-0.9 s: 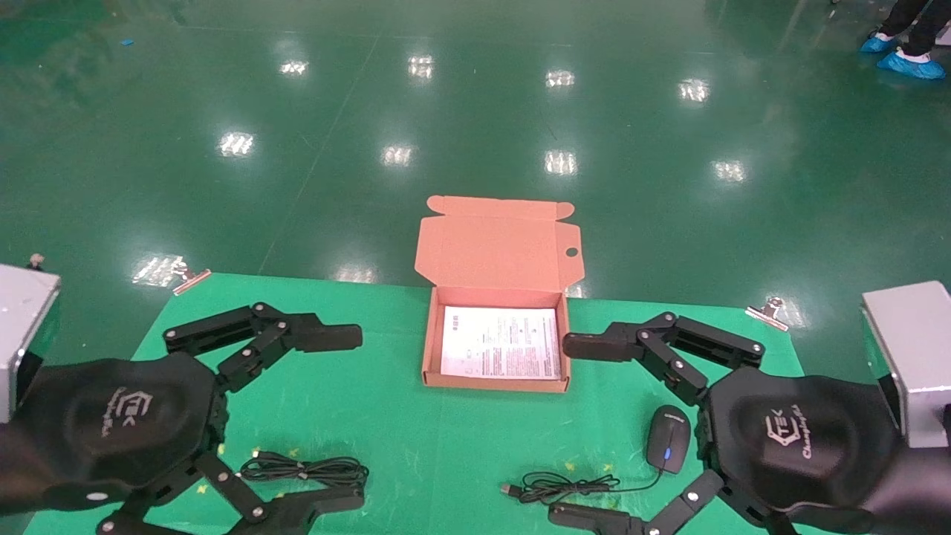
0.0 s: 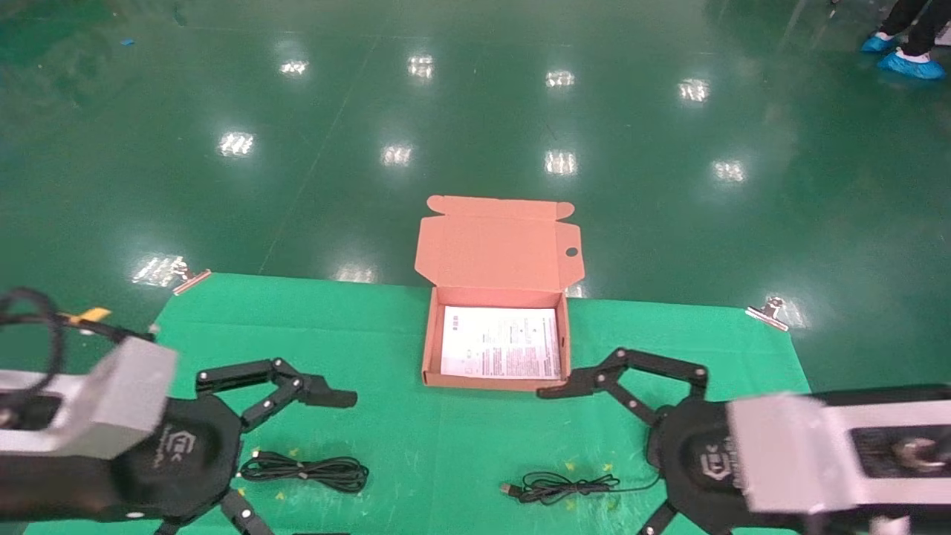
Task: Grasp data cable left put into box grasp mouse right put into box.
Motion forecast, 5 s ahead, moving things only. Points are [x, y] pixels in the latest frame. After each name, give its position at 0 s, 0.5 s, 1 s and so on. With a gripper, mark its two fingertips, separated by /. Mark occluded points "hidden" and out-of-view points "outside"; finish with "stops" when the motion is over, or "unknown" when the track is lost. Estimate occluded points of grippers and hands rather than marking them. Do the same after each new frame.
black coiled data cable: [305, 471] [305, 471] [305, 471] [305, 471] [305, 471] [305, 471] [305, 471] [307, 471] [305, 426] [302, 369] [353, 210]
black wired mouse: [669, 438] [669, 438] [669, 438] [669, 438] [669, 438] [669, 438] [669, 438] [669, 438] [674, 421] [681, 400] [555, 193]
robot's left gripper: [344, 526]/[353, 415] [314, 522]/[335, 437] [273, 511]/[300, 442] [285, 495]/[300, 434] [296, 496]/[303, 438] [303, 501]/[305, 444] [305, 500]/[306, 447] [307, 491]/[309, 456] [310, 478]/[310, 465] [313, 376]/[314, 369] [346, 232]/[346, 224]
robot's right gripper: outside/[551, 418] outside/[559, 457] outside/[573, 476] [610, 520]/[574, 463] [602, 511]/[572, 455] [607, 512]/[580, 456] [605, 508]/[581, 458] [598, 500]/[582, 468] [594, 483]/[589, 472] [622, 348]/[622, 344] [550, 149]/[551, 145]

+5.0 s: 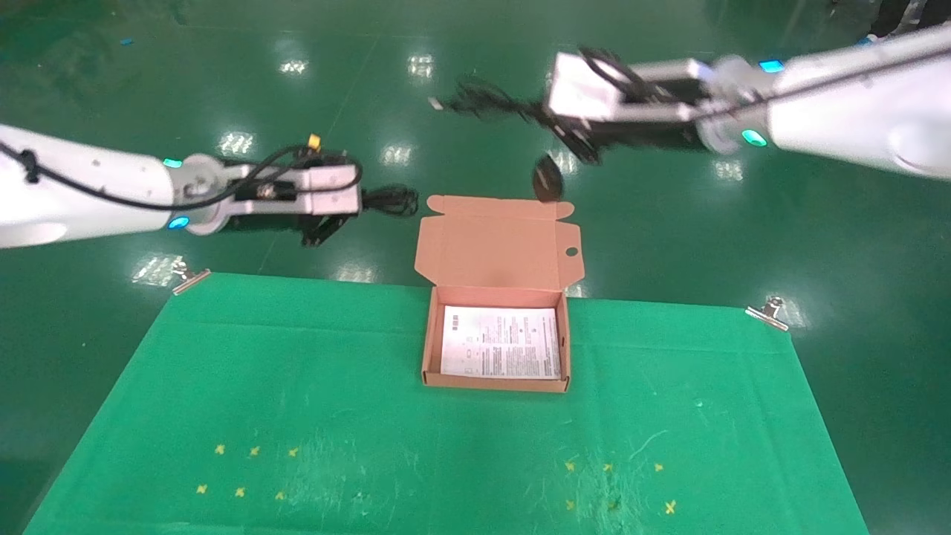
black coiled data cable: [357, 199] [358, 174] [307, 200] [278, 215] [276, 217] [291, 223] [384, 260] [468, 303] [482, 318] [486, 329] [490, 339]
black wired mouse: [547, 180] [488, 204] [480, 251] [471, 302] [469, 348] [475, 358] [487, 363] stops
robot's left gripper: [348, 226]/[348, 218] [352, 188]/[352, 180] [310, 213]/[310, 205] [275, 229]/[274, 221] [273, 231]/[272, 223] [291, 236]/[290, 229] [382, 269]/[382, 262] [460, 309]/[460, 302] [490, 332]/[490, 325] [488, 328]/[489, 315] [464, 239]/[462, 206]
robot's right gripper: [543, 140]/[543, 136] [489, 107]/[490, 102] [475, 160]/[476, 156] [452, 230]/[452, 226] [469, 286]/[470, 282] [490, 297]/[491, 293] [534, 274]/[540, 261] [607, 253]/[623, 219] [627, 256]/[652, 204] [628, 239]/[655, 184] [639, 123]/[671, 54]

